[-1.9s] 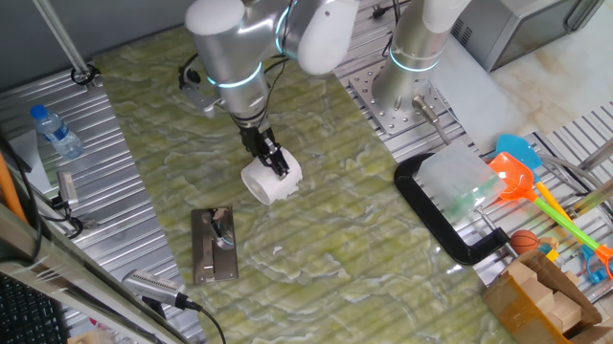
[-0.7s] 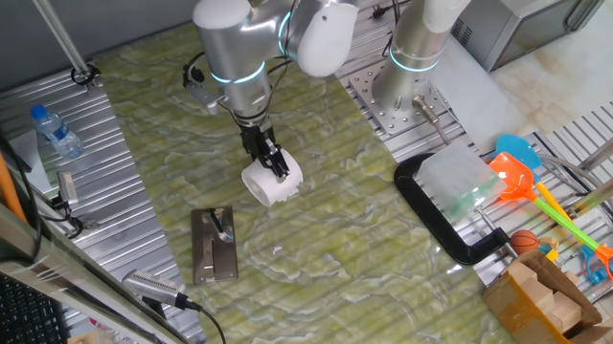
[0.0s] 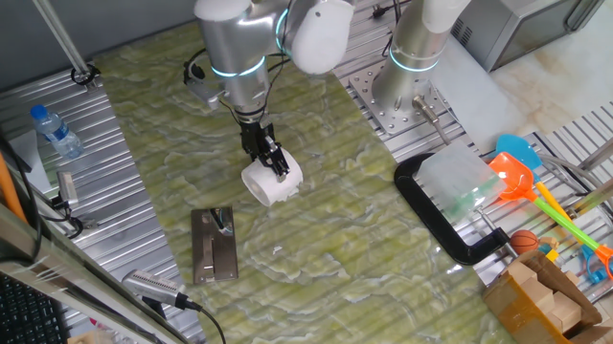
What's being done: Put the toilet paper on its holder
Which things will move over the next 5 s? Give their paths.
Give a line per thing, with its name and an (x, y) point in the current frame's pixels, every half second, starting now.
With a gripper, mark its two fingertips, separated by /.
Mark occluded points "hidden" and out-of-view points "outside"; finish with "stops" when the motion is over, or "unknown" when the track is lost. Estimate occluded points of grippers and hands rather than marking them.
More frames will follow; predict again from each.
white toilet paper roll: (272, 177) (272, 177) (272, 177) (272, 177) (272, 177) (272, 177) (272, 177) (274, 163) (272, 163) (270, 164) (262, 162)
gripper: (281, 180)/(256, 161) (280, 180)/(256, 161) (279, 179)/(259, 164) (279, 178)/(260, 164) (279, 178)/(260, 164) (279, 178)/(260, 164) (279, 178)/(260, 164) (280, 167)/(263, 153) (278, 169)/(261, 154) (279, 169)/(259, 153) (273, 168)/(252, 151)

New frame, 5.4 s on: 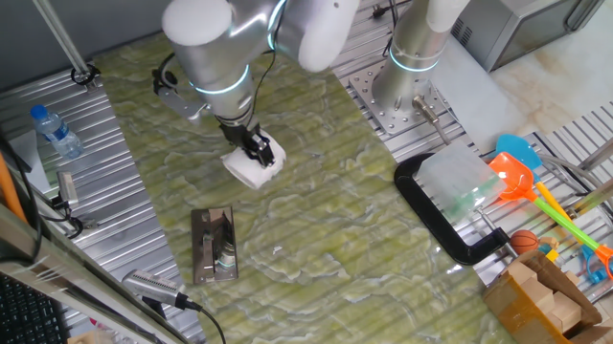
white toilet paper roll: (254, 160) (246, 163) (237, 167) (225, 170) (214, 174) (209, 180) (204, 186) (206, 191) (207, 195) stops
gripper: (264, 164)/(242, 148) (257, 167)/(233, 153) (248, 168)/(222, 158) (236, 169)/(208, 161) (228, 174)/(199, 167) (222, 182)/(193, 175) (219, 185)/(190, 180) (220, 190)/(191, 185) (220, 194)/(191, 189) stops

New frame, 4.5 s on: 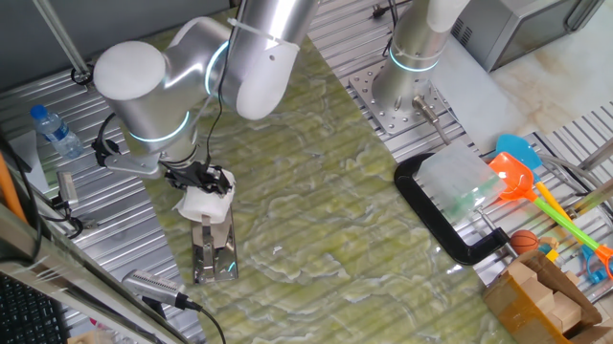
gripper: (220, 194)/(191, 191) (221, 197)/(192, 194) (221, 197)/(191, 196) (222, 196)/(192, 197) (224, 199)/(194, 200) stops

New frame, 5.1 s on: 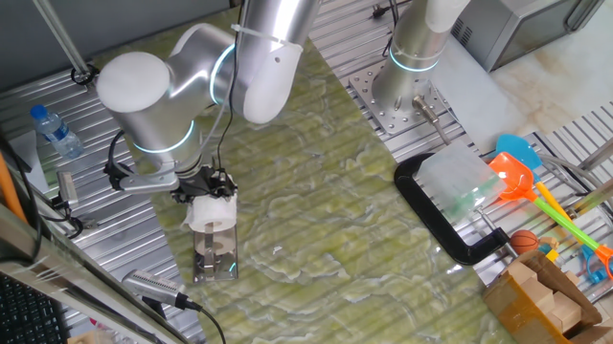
white toilet paper roll: (211, 203) (210, 204) (208, 209) (208, 215) (208, 222) (207, 225) (206, 229) (205, 232) (205, 234) stops
gripper: (226, 198)/(195, 203) (225, 198)/(195, 203) (223, 203)/(192, 207) (221, 212)/(190, 215) (222, 218)/(191, 220) (221, 221)/(190, 223) (221, 225)/(189, 227) (220, 229)/(189, 230) (221, 232)/(190, 232) stops

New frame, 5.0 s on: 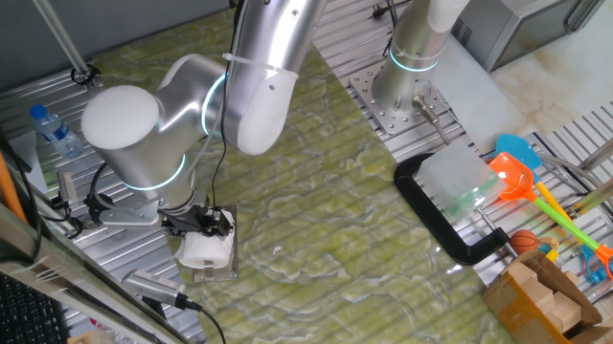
gripper: (221, 236)/(190, 236) (222, 237)/(190, 237) (221, 237)/(190, 237) (223, 237)/(189, 238) (227, 235)/(182, 236) (224, 231)/(179, 232) (223, 222)/(178, 223) (224, 214)/(187, 214) (227, 201)/(193, 200) (232, 189)/(209, 183) (231, 170)/(225, 166)

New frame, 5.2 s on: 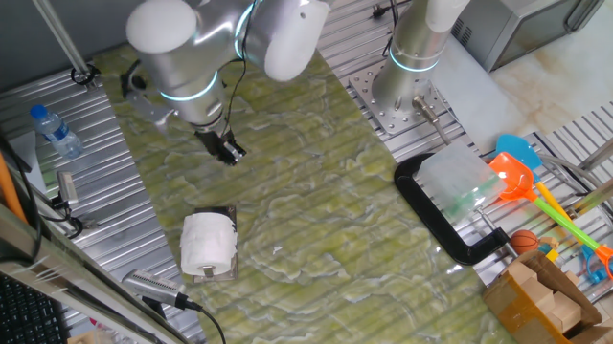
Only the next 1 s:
gripper: (230, 167)/(227, 165) (236, 156)/(236, 156) (240, 153)/(240, 153)

